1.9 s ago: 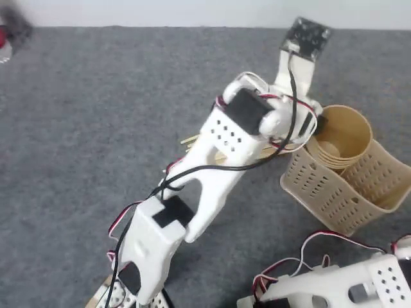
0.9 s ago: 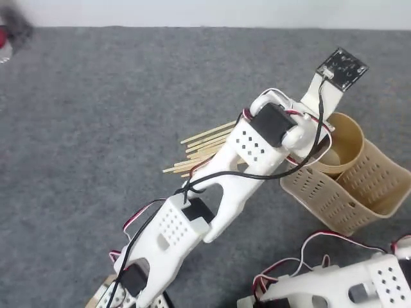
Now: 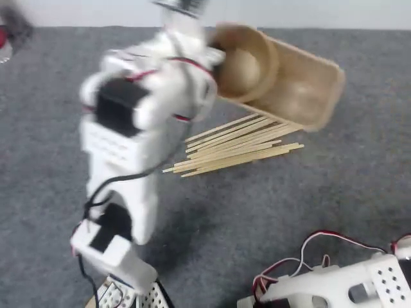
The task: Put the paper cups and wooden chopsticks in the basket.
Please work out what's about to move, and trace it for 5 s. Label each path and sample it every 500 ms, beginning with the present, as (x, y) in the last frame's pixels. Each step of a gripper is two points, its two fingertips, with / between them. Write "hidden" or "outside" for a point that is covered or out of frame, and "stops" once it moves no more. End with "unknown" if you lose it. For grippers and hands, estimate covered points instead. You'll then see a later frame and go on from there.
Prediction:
beige plastic basket: (273, 82) (203, 70) (161, 69) (162, 79) (162, 82) stops
brown paper cup: (240, 67) (175, 57) (136, 57) (137, 67) (137, 66) stops
stack of brown paper cups: (240, 72) (176, 64) (138, 65) (140, 75) stops
left gripper: (209, 61)/(220, 63) (146, 55)/(158, 55) (110, 58)/(121, 56) (112, 68)/(124, 66) (104, 58)/(126, 50) (40, 55)/(67, 50) (22, 128)/(51, 119) (49, 177)/(80, 163) (73, 183)/(102, 170) (88, 186)/(117, 175) (90, 186)/(121, 176)
right gripper: outside outside outside outside outside (385, 196)/(401, 202) (346, 177)/(363, 182) (306, 169)/(322, 171) (284, 176)/(297, 176) (270, 179)/(283, 177) (268, 176)/(283, 175)

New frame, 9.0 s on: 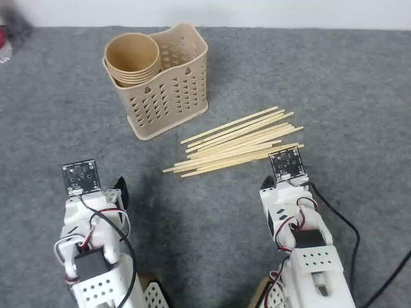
wooden chopstick: (223, 155) (223, 155) (223, 155) (223, 155) (223, 155) (223, 155) (223, 155) (223, 155) (223, 155) (224, 153) (219, 147)
right gripper: (268, 176)/(283, 175) (268, 176)/(283, 175) (268, 176)/(283, 175) (268, 176)/(283, 175) (268, 176)/(283, 175) (270, 178)/(301, 166) (295, 153)/(329, 142) (260, 142)/(273, 119) (238, 157)/(241, 133) (236, 157)/(238, 143) (231, 153)/(232, 146)

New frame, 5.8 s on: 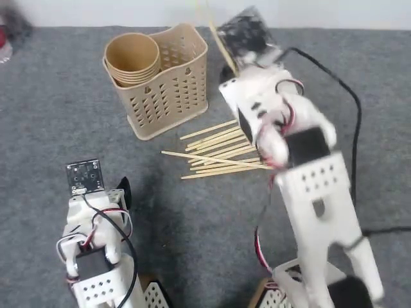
wooden chopstick: (222, 48) (209, 34) (179, 30) (180, 48) (184, 54) stops
wooden chopstick: (223, 47) (211, 33) (182, 30) (183, 48) (187, 54) (185, 55) stops
pair of wooden chopsticks: (234, 162) (234, 162) (234, 162) (234, 162) (234, 162) (234, 162) (234, 162) (234, 162) (234, 162) (238, 154) (245, 142)
left gripper: (94, 186)/(125, 176) (94, 186)/(125, 176) (94, 186)/(125, 176) (94, 186)/(125, 176) (94, 186)/(125, 176) (89, 181)/(121, 170) (121, 165)/(154, 173) (172, 153)/(191, 178) (206, 150)/(213, 176) (218, 145)/(222, 163) (226, 140)/(228, 149)
right gripper: (225, 65)/(233, 62) (197, 17)/(205, 14) (163, 4)/(171, 2) (159, 13)/(177, 6) (169, 3)/(194, 2) (246, 20)/(275, 11) (294, 64)/(320, 58) (331, 116)/(353, 115) (334, 149)/(353, 149) (325, 156)/(342, 156) (322, 156)/(339, 156)

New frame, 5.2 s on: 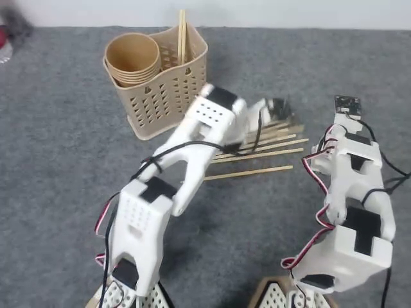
beige plastic basket: (161, 83) (161, 83) (161, 83) (161, 83) (161, 83) (172, 106) (166, 103) (166, 103) (166, 103) (148, 94) (131, 86)
brown paper cup: (136, 63) hidden hidden hidden (136, 63) (175, 120) (182, 145) (182, 145) (182, 145) (169, 136) (156, 127)
stack of brown paper cups: (139, 74) hidden hidden hidden (139, 74) (170, 119) (175, 137) (175, 137) (175, 137) (161, 129) (147, 120)
wooden chopstick: (180, 55) (180, 55) (180, 55) (180, 55) (183, 55) hidden (191, 121) (191, 121) (191, 121) (176, 110) (162, 100)
wooden chopstick: (184, 55) (184, 55) (184, 55) (184, 55) (187, 55) hidden (196, 118) (196, 118) (196, 118) (180, 108) (164, 97)
pair of wooden chopsticks: (247, 137) (201, 65) (172, 28) (171, 40) (177, 51) hidden (187, 122) (187, 122) (187, 122) (172, 113) (156, 104)
wooden chopstick: (229, 123) (229, 123) (229, 123) (229, 123) (229, 123) (229, 123) (228, 121) (228, 121) (228, 121) (225, 117) (223, 113)
left gripper: (229, 137)/(231, 143) (189, 55)/(194, 57) (166, 7)/(172, 7) (165, 12)/(177, 10) (171, 33)/(191, 34) (206, 98)/(223, 110) (204, 110)/(220, 126) (189, 93)/(205, 108) (189, 98)/(204, 112) (175, 95)/(189, 109) (161, 92)/(174, 105)

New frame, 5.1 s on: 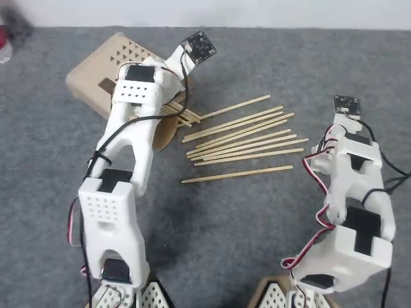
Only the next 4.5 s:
beige plastic basket: (127, 85) (116, 85) (114, 85) (114, 85) (115, 85) (118, 85) (120, 85) (114, 90) (134, 91) (156, 106)
brown paper cup: (153, 125) (148, 127) (148, 127) (148, 127) (148, 127) (149, 127) (149, 128) (159, 143) (170, 145) (200, 155)
stack of brown paper cups: (144, 119) (138, 122) (137, 123) (137, 123) (138, 123) (138, 123) (139, 123) (147, 142) (160, 144) (189, 155)
wooden chopstick: (159, 98) (154, 98) (153, 98) (153, 98) (154, 98) (155, 97) (155, 97) (152, 103) (164, 107) (179, 117)
wooden chopstick: (161, 95) (159, 94) (158, 94) (158, 94) (158, 94) (159, 94) (160, 94) (155, 100) (169, 106) (183, 116)
pair of wooden chopsticks: (153, 102) (149, 103) (148, 103) (148, 103) (149, 103) (149, 102) (150, 102) (146, 107) (156, 109) (173, 119)
wooden chopstick: (222, 112) (222, 112) (222, 112) (222, 112) (222, 112) (222, 112) (222, 112) (222, 112) (235, 113) (237, 119)
pile of wooden chopsticks: (242, 143) (242, 143) (242, 143) (242, 143) (242, 143) (242, 143) (242, 143) (243, 142) (245, 142) (256, 141)
left gripper: (158, 91)/(171, 105) (146, 91)/(159, 104) (139, 86)/(153, 99) (88, 69)/(104, 76) (25, 61)/(44, 58) (54, 75)/(76, 75) (72, 76)/(96, 87) (87, 94)/(109, 112) (112, 91)/(129, 110) (143, 103)/(156, 127)
right gripper: (321, 156)/(338, 156) (321, 156)/(338, 156) (321, 156)/(338, 156) (310, 155)/(326, 153) (280, 153)/(295, 147) (248, 150)/(262, 142) (232, 151)/(245, 142) (233, 155)/(246, 146) (254, 148)/(268, 141) (253, 151)/(267, 144)

